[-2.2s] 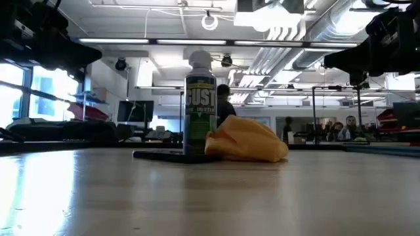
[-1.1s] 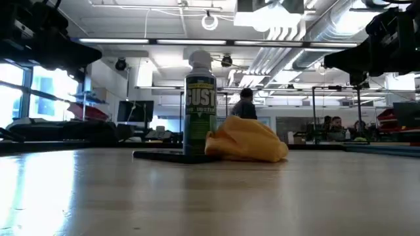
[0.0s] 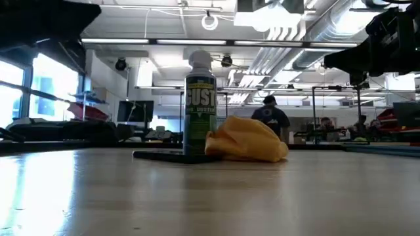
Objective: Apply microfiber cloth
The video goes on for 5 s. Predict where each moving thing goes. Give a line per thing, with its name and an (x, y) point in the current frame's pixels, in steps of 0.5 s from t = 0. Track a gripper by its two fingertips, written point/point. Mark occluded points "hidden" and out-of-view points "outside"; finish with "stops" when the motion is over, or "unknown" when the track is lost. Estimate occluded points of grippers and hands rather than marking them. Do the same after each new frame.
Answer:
black smartphone: (177, 157) (177, 157) (177, 157) (177, 157) (177, 157) (177, 157) (180, 159) (189, 165) (194, 168) (194, 168) (175, 159)
left gripper: (100, 8)/(100, 12) (106, 18)/(106, 22) (103, 20)/(103, 24) (79, 39)/(77, 43) (74, 46)/(73, 51) (77, 55)/(76, 59) (92, 63)/(91, 67) (116, 72)/(115, 76) (142, 102)/(139, 107) (152, 153)/(147, 157) (151, 153)/(147, 157)
right gripper: (324, 58)/(324, 65) (325, 46)/(325, 50) (320, 26)/(320, 31) (252, 57)/(253, 62) (212, 95)/(214, 100) (185, 127)/(189, 132) (183, 145)/(187, 149) (204, 130)/(210, 138) (228, 112)/(241, 133) (211, 138)/(231, 178) (189, 125)/(198, 162)

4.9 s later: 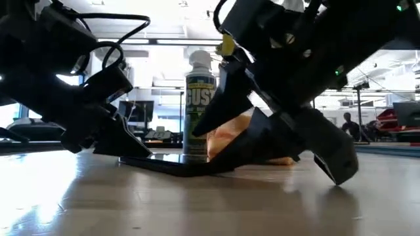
black smartphone: (177, 164) (167, 141) (164, 128) (174, 151) (183, 164) (178, 158) (172, 126) (174, 91) (181, 13) (198, 8) (208, 39)
left gripper: (152, 153)/(147, 157) (151, 153)/(146, 157) (151, 153)/(146, 157) (151, 153)/(146, 157) (152, 153)/(147, 157) (151, 153)/(147, 157) (149, 154)/(144, 158) (137, 142)/(133, 146) (122, 67)/(120, 72) (131, 23)/(133, 33) (164, 41)/(168, 58)
right gripper: (194, 134)/(203, 170) (170, 88)/(178, 127) (161, 62)/(178, 98) (188, 117)/(203, 150) (209, 143)/(238, 172) (194, 128)/(220, 160) (184, 97)/(197, 124) (188, 102)/(197, 105) outside outside outside

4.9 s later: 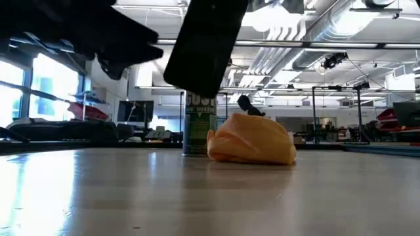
black smartphone: (207, 38) (210, 41) (205, 36) (189, 27) (138, 10) hidden (126, 0) hidden hidden hidden hidden
left gripper: (157, 35)/(163, 53) (188, 62)/(191, 80) (192, 63)/(193, 77) (182, 52)/(183, 62) (146, 17)/(147, 26) outside (139, 0)/(140, 4) (143, 0)/(143, 1) outside outside outside

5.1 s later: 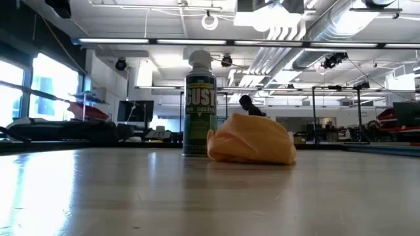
black smartphone: hidden (243, 19) (274, 67) (257, 88) (247, 93) (242, 100) (238, 104) (232, 105) (268, 92) (276, 92) (267, 91)
air duster spray can: (200, 106) (200, 106) (200, 106) (200, 106) (201, 105) (202, 104) (204, 103) (206, 102) stops
orange microfiber cloth: (251, 140) (251, 140) (251, 140) (251, 140) (251, 140) (251, 140) (255, 140) (260, 140) stops
left gripper: outside (134, 37)/(133, 50) (170, 85)/(167, 93) (179, 106)/(176, 113) (185, 112)/(182, 119) (184, 107)/(182, 112) (183, 106)/(181, 110) (184, 109)/(182, 114) (175, 67)/(173, 70) (182, 77)/(180, 81) (196, 93)/(193, 99)
right gripper: outside outside (245, 55)/(251, 57) (232, 75)/(238, 77) (225, 77)/(230, 80) (222, 78)/(227, 81) (220, 80)/(226, 83) (218, 80)/(224, 83) (243, 79)/(249, 81) (255, 77)/(261, 80) (247, 75)/(252, 77)

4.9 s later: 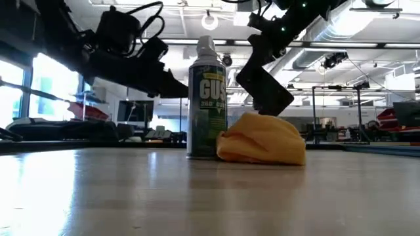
black smartphone: (265, 90) (274, 94) (265, 91) (244, 76) (230, 86) (223, 88) (218, 87) (213, 85) (211, 82) (209, 79) (207, 73)
orange microfiber cloth: (261, 140) (270, 141) (279, 141) stops
left gripper: (194, 92)/(192, 97) (202, 99)/(199, 105) (184, 83)/(182, 87) (184, 9)/(184, 18) (208, 19)/(206, 31) (217, 19)/(214, 33) (217, 21)/(214, 33) (217, 21)/(213, 32) (217, 22)/(213, 33) stops
right gripper: (245, 73)/(251, 76) (252, 79)/(257, 82) (241, 75)/(247, 77) (232, 52)/(236, 56) (221, 66)/(225, 69) (217, 68)/(221, 72) (213, 65)/(217, 69) (210, 59)/(214, 63) (208, 58)/(212, 62) (207, 56)/(210, 60) (205, 49)/(208, 54)

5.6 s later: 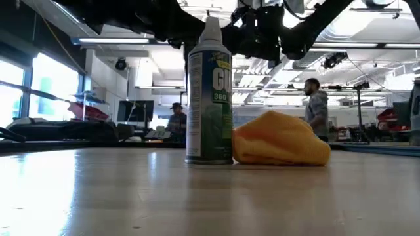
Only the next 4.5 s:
black smartphone: (203, 66) (202, 46) (206, 29) (204, 29) (202, 43) (196, 60) (203, 61) (214, 57) (214, 63) (215, 59)
left gripper: (217, 25)/(213, 38) (217, 25)/(213, 38) (216, 24)/(212, 37) (215, 25)/(212, 37) (213, 23)/(210, 34) (212, 22)/(210, 32) (213, 24)/(210, 34) (211, 21)/(208, 31) (194, 2)/(194, 7) (173, 8)/(173, 13)
right gripper: (202, 41)/(205, 46) (199, 20)/(201, 25) (202, 6)/(205, 11) (200, 6)/(203, 12) (203, 29)/(205, 34) (199, 39)/(202, 44) (199, 38)/(202, 43) (199, 39)/(202, 45) stops

